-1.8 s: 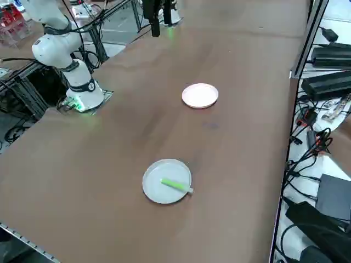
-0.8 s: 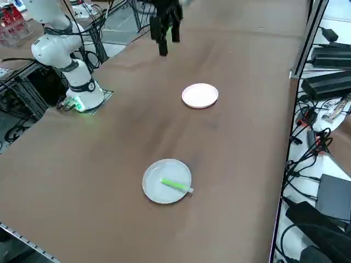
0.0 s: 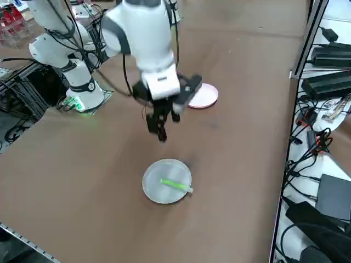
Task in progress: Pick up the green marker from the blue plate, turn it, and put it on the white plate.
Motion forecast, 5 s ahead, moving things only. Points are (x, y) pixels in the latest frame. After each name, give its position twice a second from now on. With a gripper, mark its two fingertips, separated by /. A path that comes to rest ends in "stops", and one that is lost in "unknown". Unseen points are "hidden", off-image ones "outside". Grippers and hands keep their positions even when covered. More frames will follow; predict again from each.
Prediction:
green marker: (177, 185) (177, 185) (177, 185) (177, 185) (177, 184) (178, 178) (178, 172) (181, 159) (193, 127) (204, 95) (211, 91)
gripper: (163, 141)/(176, 122) (164, 173)/(176, 153) (165, 188)/(174, 170) (168, 192)/(176, 176) (174, 192)/(180, 178) (176, 191)/(180, 184) (177, 186)/(179, 183) (177, 162)/(179, 158) (191, 120)/(193, 117) (201, 97)/(204, 95) (208, 93)/(211, 92)

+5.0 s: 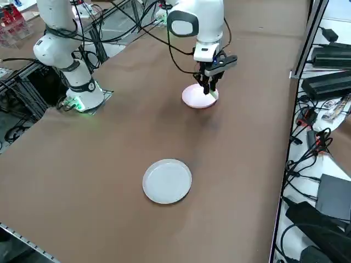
green marker: (211, 91) (211, 91) (210, 90) (207, 90) (204, 93) (201, 95) stops
gripper: (208, 93)/(211, 92) (209, 92)/(212, 91) (208, 92)/(211, 92) (206, 93)/(209, 94) (200, 96)/(203, 97) (197, 96)/(203, 98) (193, 92)/(210, 95) (197, 83)/(216, 81) (192, 84)/(211, 77) (180, 74)/(197, 63) (164, 54)/(179, 42)

